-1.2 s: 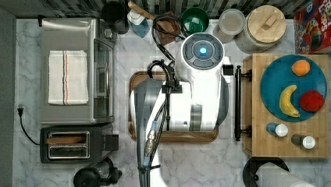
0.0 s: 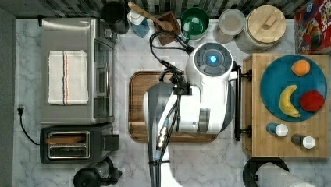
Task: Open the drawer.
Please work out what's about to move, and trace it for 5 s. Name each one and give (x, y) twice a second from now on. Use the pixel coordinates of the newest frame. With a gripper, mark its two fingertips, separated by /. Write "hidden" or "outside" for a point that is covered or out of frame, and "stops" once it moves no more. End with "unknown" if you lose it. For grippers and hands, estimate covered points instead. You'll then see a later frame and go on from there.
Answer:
wooden drawer with black handle: (280, 104) (280, 104) (280, 104) (280, 104) (280, 104) (280, 104) (280, 104) (280, 104) (280, 104) (278, 104) (262, 104)
gripper: (206, 93)/(183, 82) (226, 94)/(202, 90) (251, 99)/(226, 94) (251, 98)/(227, 93) (250, 91)/(227, 87) (253, 92)/(230, 88) (247, 101)/(225, 98) (244, 105)/(223, 101) (244, 104)/(223, 100) (242, 104)/(222, 99) (224, 100)/(204, 94)

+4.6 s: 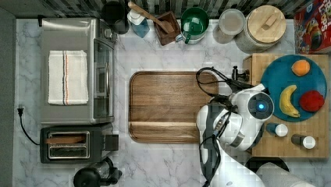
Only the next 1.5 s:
wooden drawer with black handle: (278, 104) (257, 104) (231, 104) (231, 104)
gripper: (241, 104)/(221, 98) (218, 99)/(198, 94) (193, 97)/(173, 95) (192, 98)/(172, 95)

